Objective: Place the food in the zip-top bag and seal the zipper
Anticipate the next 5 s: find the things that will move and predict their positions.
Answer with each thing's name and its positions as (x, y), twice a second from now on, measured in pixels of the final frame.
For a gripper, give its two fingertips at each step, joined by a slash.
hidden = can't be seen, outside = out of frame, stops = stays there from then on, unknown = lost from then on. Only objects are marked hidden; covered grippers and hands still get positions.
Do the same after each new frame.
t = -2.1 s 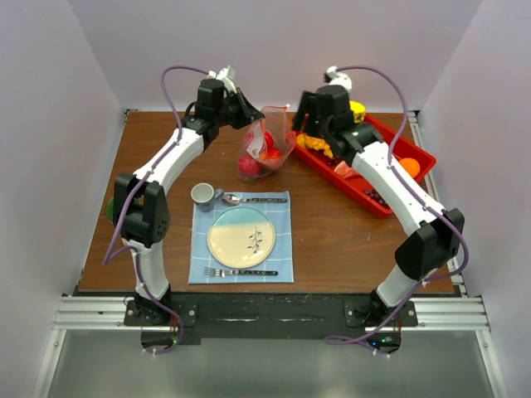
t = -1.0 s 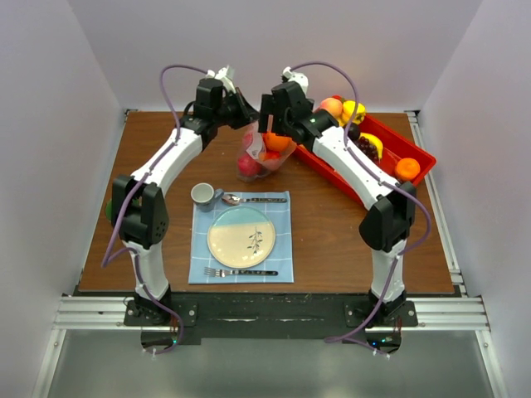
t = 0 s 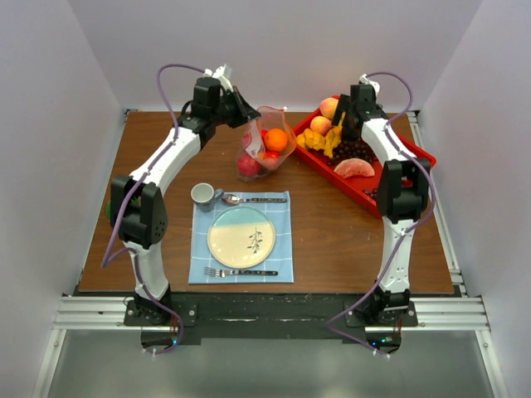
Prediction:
dark plum: (351, 132) (351, 132) (351, 132) (350, 132) hidden hidden (279, 145) (278, 149) stops
robot's right gripper: (338, 122)/(361, 128) (339, 121)/(358, 126) (339, 124)/(360, 129) (340, 130)/(355, 134) (342, 120)/(359, 125) (276, 112)/(297, 114) (266, 141)/(293, 143) (318, 126)/(347, 134) (394, 157)/(418, 174) (392, 164)/(414, 179) (400, 148)/(421, 163)

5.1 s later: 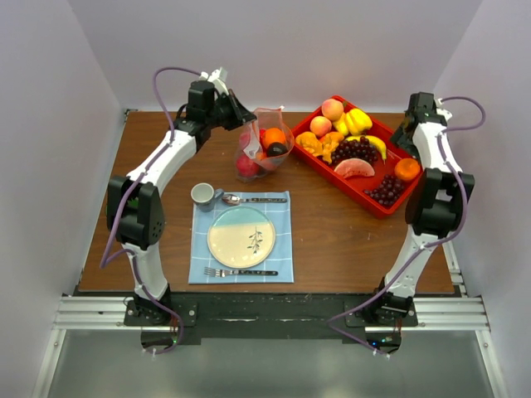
orange: (407, 169) (405, 170) (404, 170) (402, 167) (402, 158) hidden hidden (260, 135) (257, 136) stops
robot's right gripper: (400, 148)/(421, 163) (396, 161)/(416, 174) (392, 166)/(413, 180) (394, 169)/(411, 179) (394, 152)/(412, 163) (365, 133)/(385, 142) (265, 116)/(289, 118) (252, 133)/(279, 133) (265, 115)/(293, 117) (288, 137)/(312, 138) (345, 128)/(365, 135)

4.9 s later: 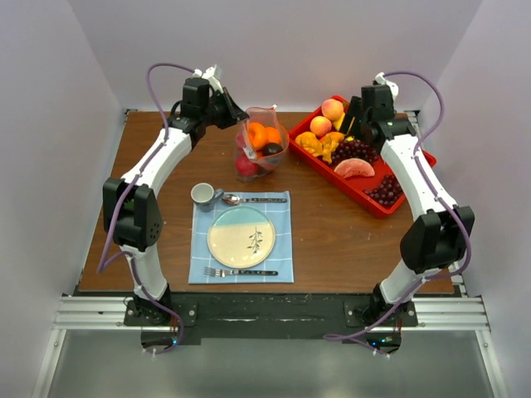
clear zip-top bag: (261, 144) (259, 144) (253, 142) stops
large peach: (333, 109) (333, 109) (333, 109) (333, 109) (333, 105) (334, 103) (334, 101) (274, 113) (260, 127) (260, 136) (261, 136)
red apple: (246, 165) (243, 165) (237, 162) (236, 159) stops
robot's left gripper: (248, 116)/(248, 116) (247, 113)/(247, 113) (247, 110)/(247, 110) stops
robot's right gripper: (345, 128)/(367, 135) (332, 133)/(350, 140) (326, 101)/(346, 115) (324, 102)/(339, 120) (326, 96)/(339, 115) (327, 104)/(335, 116) (327, 97)/(340, 111) (265, 114)/(283, 121) (251, 129)/(270, 134) (252, 124)/(278, 129) (274, 130)/(295, 135)

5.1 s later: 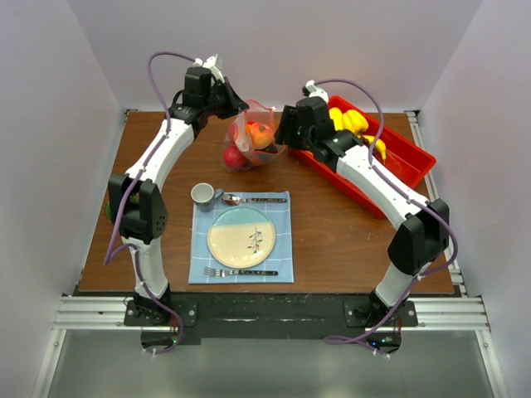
clear zip-top bag: (252, 138) (252, 137) (260, 131) (259, 127) (279, 146) (315, 180) (314, 210) (313, 209) stops
orange: hidden hidden (270, 122) (267, 116) (283, 130) (310, 155) (304, 189) stops
dark plum: (267, 148) (265, 144) (268, 131) (264, 128) (281, 146) (312, 174) (320, 202) stops
orange: (246, 136) (245, 137) (250, 134) (249, 134) (270, 156) (307, 191) (313, 226) stops
large peach: (261, 136) (260, 132) (259, 117) (256, 110) (272, 131) (299, 160) hidden hidden (298, 196) stops
red apple: (234, 157) (238, 159) (255, 160) (254, 159) (279, 178) (323, 211) (309, 240) stops
robot's left gripper: (248, 106)/(248, 106) (248, 106)/(248, 106) (244, 99)/(244, 99) (245, 98)/(245, 98) (266, 127)/(266, 127) (302, 170)/(302, 170) (313, 196)/(313, 196) (308, 190)/(314, 189) (278, 157)/(288, 157) (271, 140)/(276, 146) (282, 155)/(284, 162)
robot's right gripper: (276, 135)/(293, 138) (278, 151)/(282, 152) (278, 104)/(278, 104) (275, 118)/(275, 118) (281, 130)/(281, 130) (320, 153)/(320, 153) (326, 191)/(326, 191) (325, 192)/(326, 192) (324, 192)/(325, 192) (322, 192)/(323, 192) (320, 189)/(322, 189)

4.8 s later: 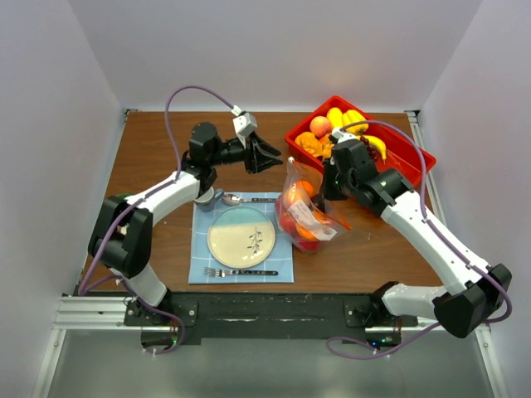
robot's left gripper: (280, 153)/(283, 160) (285, 160)/(286, 167) (288, 160)/(288, 166) (291, 159)/(291, 166) (293, 163)/(293, 169) stops
robot's right gripper: (321, 190)/(322, 190) (319, 189)/(321, 189) (319, 189)/(321, 189) (320, 190)/(321, 190) (320, 190)/(321, 190) (320, 190)/(321, 190) (312, 184)/(326, 181) (296, 158)/(304, 154) (289, 159)/(296, 154) (288, 159)/(294, 156) (288, 161)/(293, 158)

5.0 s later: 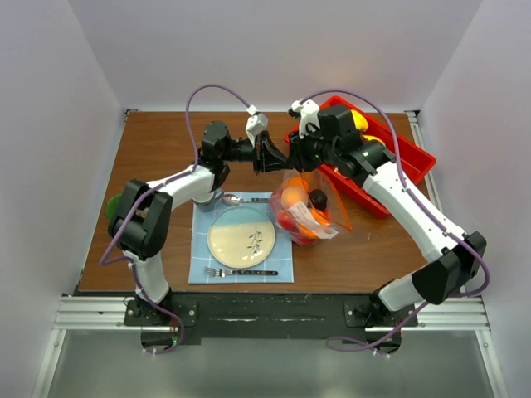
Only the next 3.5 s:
clear zip-top bag: (308, 208) (309, 207) (307, 201) (306, 192) (299, 182) (284, 164) (250, 139) (261, 139)
orange: (298, 187) (301, 186) (305, 179) (303, 171) (296, 164) (287, 152) hidden hidden
dark plum: (318, 198) (320, 198) (318, 194) (315, 185) (309, 175) (293, 158) (258, 133) hidden
orange: (312, 223) (313, 222) (309, 216) (308, 205) (302, 195) (286, 177) (253, 151) (270, 148)
large peach: (294, 197) (296, 195) (296, 188) (294, 178) (288, 168) (275, 150) (245, 122) (263, 125)
red apple: (304, 235) (304, 233) (302, 228) (306, 221) (303, 214) (287, 196) (247, 168) (250, 166)
robot's left gripper: (294, 166)/(294, 166) (296, 161)/(296, 161) (296, 155)/(296, 155) (289, 143)/(289, 143) (282, 141)/(282, 141) (262, 119)/(262, 119) (232, 97)/(233, 97) (217, 110)/(241, 106)
robot's right gripper: (288, 161)/(292, 158) (292, 160)/(294, 159) (305, 168)/(307, 168) (324, 189)/(326, 188) (334, 198)/(337, 197) (315, 174)/(317, 173) (276, 153)/(278, 153) (292, 161)/(303, 163)

